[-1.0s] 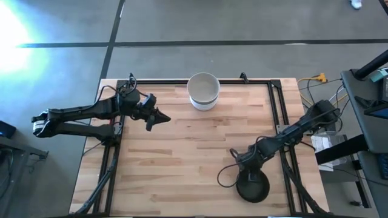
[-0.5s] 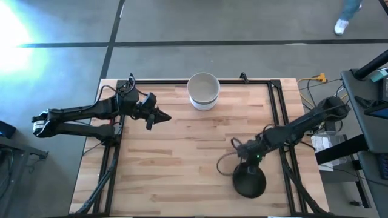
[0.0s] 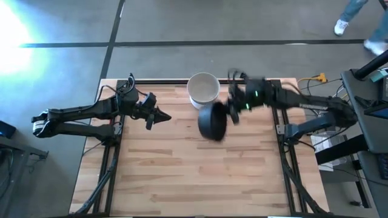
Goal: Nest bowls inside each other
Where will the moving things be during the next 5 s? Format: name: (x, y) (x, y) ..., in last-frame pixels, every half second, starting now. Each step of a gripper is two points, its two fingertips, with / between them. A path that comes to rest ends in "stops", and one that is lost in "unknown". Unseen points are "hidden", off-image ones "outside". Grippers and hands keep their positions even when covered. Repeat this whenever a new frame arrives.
black bowl: (213, 121) (193, 82) (204, 80) (207, 83) (205, 87) stops
robot's left gripper: (172, 118)/(172, 118) (173, 116)/(173, 116) (173, 114)/(173, 114) (181, 112)/(181, 112) stops
robot's right gripper: (214, 113)/(214, 113) (200, 75)/(200, 75) (215, 72)/(215, 72) (214, 77)/(215, 77) (209, 72)/(212, 69) (203, 72)/(203, 72) (202, 73)/(202, 73) (212, 73)/(212, 73) (220, 80)/(220, 80) (220, 85)/(220, 85) (222, 87)/(222, 87)

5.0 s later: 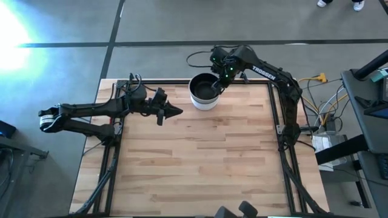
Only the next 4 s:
robot's left gripper: (183, 111)/(183, 111) (182, 106)/(182, 106) (156, 87)/(156, 87) (135, 88)/(135, 88) (134, 93)/(134, 93) (141, 98)/(141, 98) (147, 104)/(147, 104) (155, 118)/(155, 118) (157, 122)/(157, 122)
robot's right gripper: (222, 87)/(222, 87) (219, 80)/(219, 80) (235, 71)/(235, 71) (264, 78)/(264, 78) (271, 89)/(271, 89) (271, 96)/(271, 96) (255, 106)/(255, 106) (246, 118)/(246, 118) (246, 118)/(246, 118)

